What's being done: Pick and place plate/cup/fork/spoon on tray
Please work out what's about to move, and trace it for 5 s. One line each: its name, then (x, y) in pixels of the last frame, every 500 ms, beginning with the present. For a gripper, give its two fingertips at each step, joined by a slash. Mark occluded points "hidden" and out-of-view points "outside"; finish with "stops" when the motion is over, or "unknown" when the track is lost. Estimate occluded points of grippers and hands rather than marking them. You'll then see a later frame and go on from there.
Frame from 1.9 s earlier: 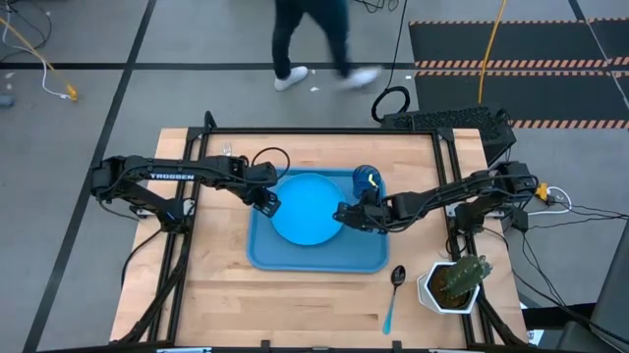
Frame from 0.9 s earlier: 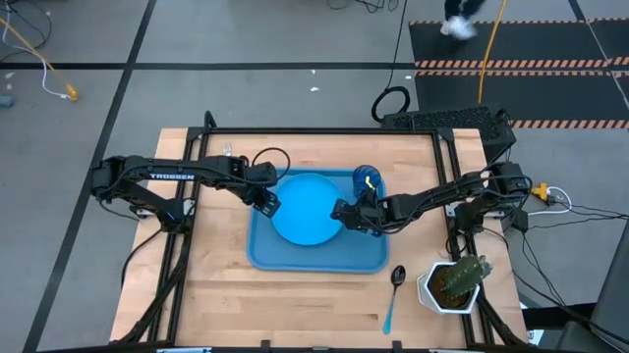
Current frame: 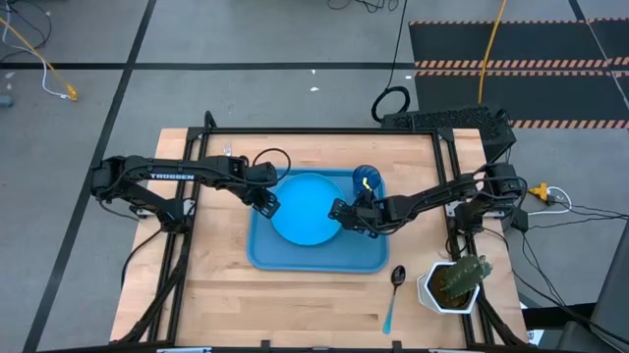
round blue plate: (307, 209) (307, 209) (307, 223) (311, 225) (315, 227) stops
robot's right gripper: (336, 216)/(344, 221) (340, 221)/(342, 222) (344, 231)/(344, 231) (347, 235)/(347, 235) (355, 232)/(355, 232) (357, 232)/(357, 232) (357, 229)/(357, 229) (359, 228)/(359, 228) (354, 228)/(357, 229) (354, 231)/(360, 232) (392, 243)/(398, 240)

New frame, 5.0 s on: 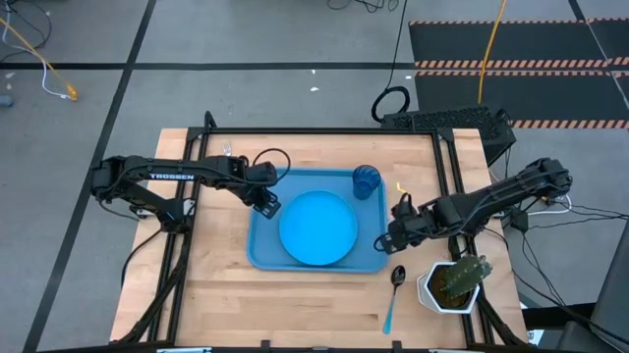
robot's left gripper: (264, 202)/(267, 205) (269, 219)/(272, 222) (271, 235)/(273, 238) (277, 247)/(277, 252) (286, 237)/(287, 242) (281, 241)/(282, 245) (264, 226)/(266, 230) (236, 192)/(240, 195) (218, 161)/(230, 164) (225, 163)/(240, 165) (225, 167)/(238, 166)
robot's right gripper: (392, 243)/(398, 240) (383, 237)/(389, 234) (383, 236)/(389, 232) (397, 224)/(403, 220) (405, 220)/(411, 216) (405, 220)/(411, 217) (392, 221)/(397, 217) (379, 216)/(384, 214) (379, 213)/(383, 212) (379, 215)/(383, 214) (383, 217)/(387, 215)

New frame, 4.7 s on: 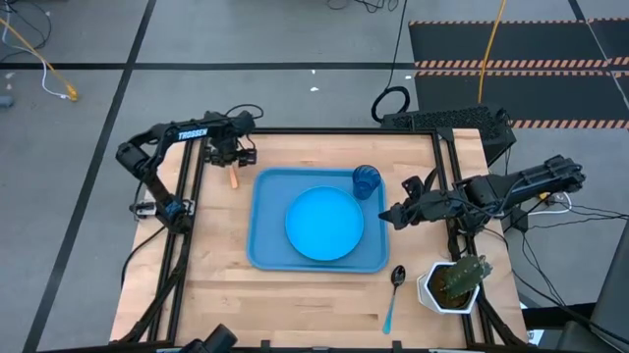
fork with orange handle: (231, 166) (232, 165) (234, 165) (235, 174) (248, 187) (255, 209) (262, 217) (266, 218) stops
robot's left gripper: (225, 167)/(239, 167) (224, 168)/(236, 166) (231, 171)/(235, 171) (229, 171)/(231, 171) (246, 188)/(249, 188) (255, 211)/(257, 211) (259, 220)/(262, 220) (264, 221)/(267, 221) stops
robot's right gripper: (379, 215)/(383, 214) (386, 216)/(391, 214) (396, 216)/(400, 215) (397, 216)/(401, 214) (402, 216)/(406, 213) (406, 215)/(411, 211) stops

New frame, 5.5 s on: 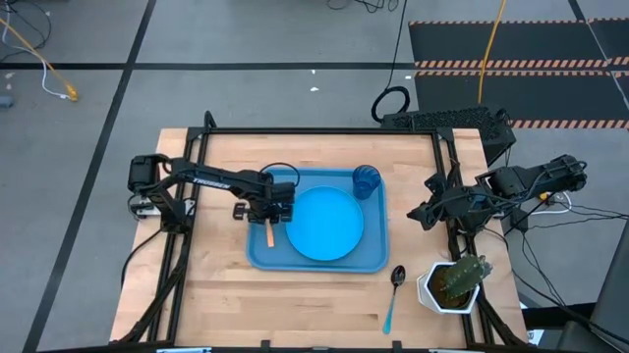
robot's left gripper: (264, 223)/(272, 223) (264, 222)/(272, 222) (262, 221)/(272, 220) (260, 219)/(273, 220) (260, 218)/(273, 220) (256, 217)/(267, 222) (256, 217)/(267, 222) (256, 220)/(267, 225) (256, 220)/(267, 225) (265, 218)/(276, 223) (297, 212)/(309, 215)

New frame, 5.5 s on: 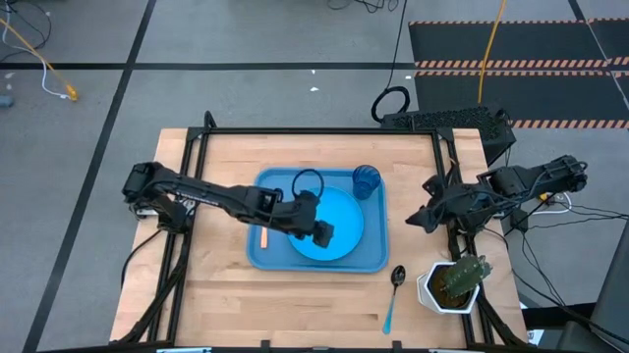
robot's left gripper: (323, 228)/(333, 233) (303, 175)/(312, 181) (268, 154)/(276, 163) (264, 157)/(271, 167) (254, 163)/(263, 171) (254, 163)/(263, 172) (252, 156)/(260, 167) stops
robot's right gripper: (406, 222)/(410, 219) (363, 198)/(365, 198) (333, 189)/(331, 192) (314, 210)/(315, 211) (363, 297)/(368, 293) (361, 290)/(369, 285) (374, 299)/(383, 301) (385, 298)/(394, 299) (393, 288)/(402, 290) (392, 292)/(400, 294) (398, 300)/(408, 301)

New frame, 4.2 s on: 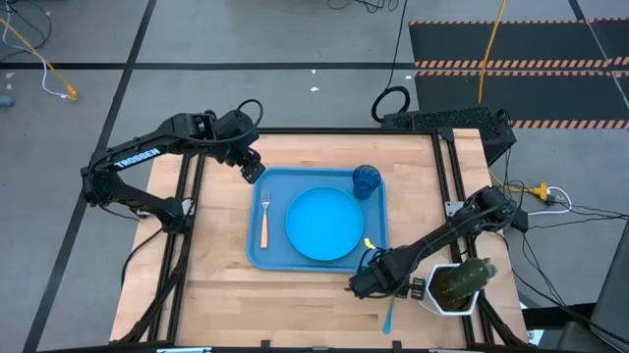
cactus in white pot: (455, 287) (453, 290) (453, 290) (453, 290) (453, 291) (453, 289) (453, 276) (453, 266) stops
robot's right gripper: (391, 292)/(400, 294) (393, 296)/(402, 298) (396, 307)/(405, 309) (384, 307)/(394, 309) (387, 307)/(396, 309) (390, 307)/(399, 308) (400, 306)/(408, 303) (396, 304)/(404, 303) (392, 302)/(400, 301) (390, 303)/(399, 303) (388, 298)/(397, 299)

